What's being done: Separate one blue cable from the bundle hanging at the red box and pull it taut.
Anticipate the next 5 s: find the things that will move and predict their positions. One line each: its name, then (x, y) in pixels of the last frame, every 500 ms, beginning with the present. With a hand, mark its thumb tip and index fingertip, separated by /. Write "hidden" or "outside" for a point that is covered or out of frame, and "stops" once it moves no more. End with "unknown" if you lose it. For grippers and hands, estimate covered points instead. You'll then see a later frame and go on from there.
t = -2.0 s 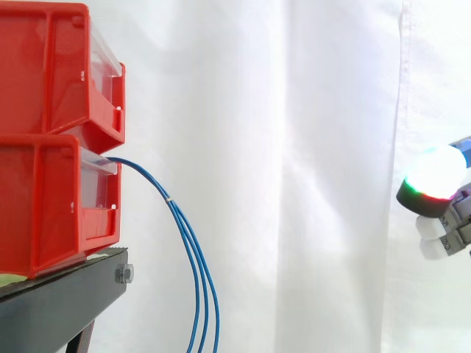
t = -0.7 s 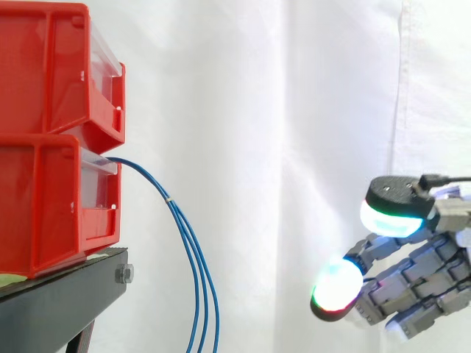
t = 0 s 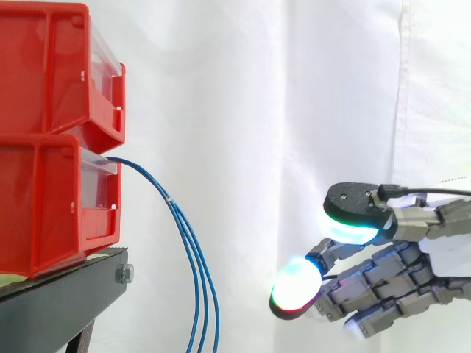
blue cable with yellow marker: (194, 237) (194, 237) (194, 237) (194, 237) (194, 237) (194, 237) (194, 237) (195, 235) (200, 230) (204, 226) (207, 225)
plain blue cable: (184, 239) (184, 239) (184, 239) (184, 239) (184, 239) (184, 239) (184, 239) (185, 237) (187, 232) (190, 228) (193, 226)
plain blue cable: (189, 238) (189, 238) (189, 238) (189, 238) (189, 238) (189, 238) (189, 238) (190, 237) (194, 231) (198, 227) (202, 226)
five-fingered robot hand: (330, 221)/(284, 296) (284, 229)/(238, 304) (265, 224)/(216, 298) (245, 217)/(191, 296) (236, 203)/(184, 286) (229, 203)/(174, 288) (222, 188)/(164, 276) (219, 179)/(159, 272) (218, 172)/(157, 265) (214, 161)/(156, 255) (211, 153)/(157, 250)

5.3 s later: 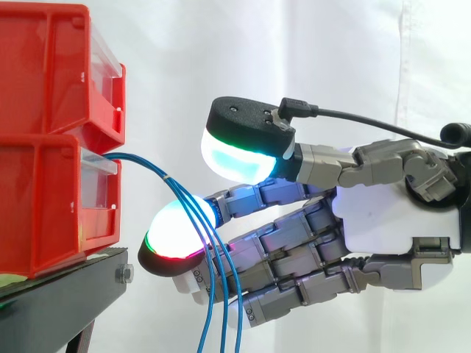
blue cable with yellow marker: (209, 224) (212, 223) (211, 226) (210, 226) (205, 229) (198, 233) (195, 235) (207, 228) (217, 221) (221, 215) (236, 209)
plain blue cable: (196, 226) (199, 225) (201, 229) (200, 229) (194, 232) (188, 236) (186, 237) (198, 229) (210, 221) (217, 217) (231, 209)
plain blue cable: (204, 225) (207, 224) (207, 227) (206, 227) (200, 231) (194, 235) (191, 237) (203, 229) (214, 222) (220, 217) (234, 209)
five-fingered robot hand: (209, 149)/(158, 246) (210, 147)/(160, 244) (216, 163)/(169, 256) (213, 158)/(165, 249) (207, 163)/(159, 254) (200, 172)/(153, 263) (196, 176)/(148, 266) (193, 179)/(158, 255) (193, 178)/(167, 246) (200, 171)/(171, 240) (221, 178)/(195, 239)

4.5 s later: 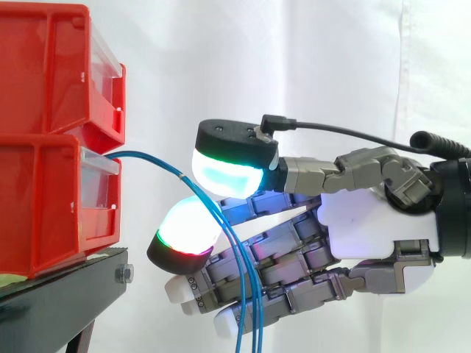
blue cable with yellow marker: (221, 215) (236, 209) (250, 202) (259, 198) (259, 198) (260, 195) (265, 188) (273, 180) (275, 177) stops
plain blue cable: (217, 217) (231, 209) (244, 202) (253, 198) (254, 197) (254, 196) (256, 193) (227, 204) (182, 230) (181, 234) (180, 235)
plain blue cable: (220, 217) (234, 209) (247, 202) (256, 198) (256, 197) (257, 196) (263, 190) (269, 180) (271, 175) stops
five-fingered robot hand: (200, 171)/(171, 240) (221, 178)/(195, 239) (242, 185)/(218, 237) (255, 190)/(236, 238) (254, 186)/(239, 239) (252, 182)/(237, 234) (259, 182)/(241, 225) (262, 164)/(246, 213) (255, 149)/(247, 207) (256, 152)/(247, 205) (257, 153)/(247, 205)

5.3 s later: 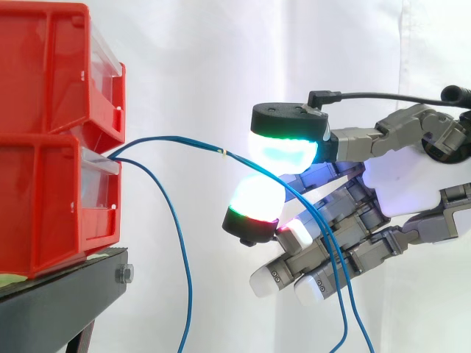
blue cable with yellow marker: (276, 178) (278, 175) (281, 174) (282, 175) (283, 176) (278, 175) (281, 174) (284, 176) (284, 169) stops
plain blue cable: (272, 176) (272, 173) (274, 171) (276, 172) (278, 174) (272, 172) (269, 168) (266, 167) (261, 159) (265, 161) (270, 163)
five-fingered robot hand: (257, 153)/(248, 208) (260, 162)/(247, 204) (262, 162)/(249, 202) (261, 154)/(252, 203) (259, 153)/(253, 204) (269, 175)/(253, 204) (261, 140)/(255, 200) (260, 154)/(256, 200) (259, 149)/(253, 191) (260, 145)/(253, 191) (261, 144)/(253, 192)

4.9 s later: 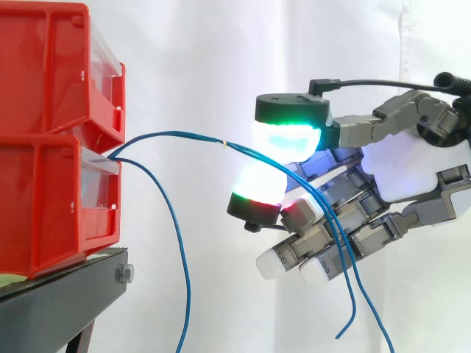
blue cable with yellow marker: (283, 168) (286, 172) (281, 168) (284, 168) (284, 169) (286, 169) (288, 167) (289, 167) stops
plain blue cable: (269, 163) (272, 165) (266, 163) (265, 165) (269, 168) (271, 172) (271, 177) (272, 180) (262, 188) (214, 220) (194, 230)
five-fingered robot hand: (261, 143)/(252, 191) (259, 150)/(253, 193) (261, 149)/(252, 191) (270, 162)/(252, 191) (272, 161)/(254, 192) (271, 159)/(257, 193) (272, 150)/(259, 192) (265, 127)/(262, 191) (263, 135)/(264, 188) (266, 135)/(264, 188) (268, 139)/(264, 188)

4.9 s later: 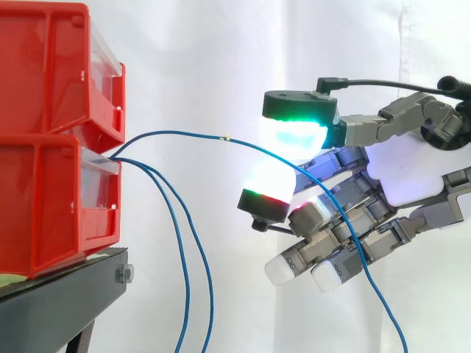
blue cable with yellow marker: (290, 164) (293, 166) (295, 167) (298, 169) (303, 171) (308, 173) (302, 186) (285, 191) (271, 206) (268, 205) (294, 215)
five-fingered robot hand: (268, 138)/(264, 188) (267, 140)/(264, 189) (267, 141)/(264, 189) (266, 142)/(264, 190) (265, 143)/(263, 189) (263, 144)/(262, 189) (264, 160)/(263, 205) (257, 166)/(253, 212) (258, 189)/(251, 238) (254, 185)/(243, 233) (253, 183)/(242, 233)

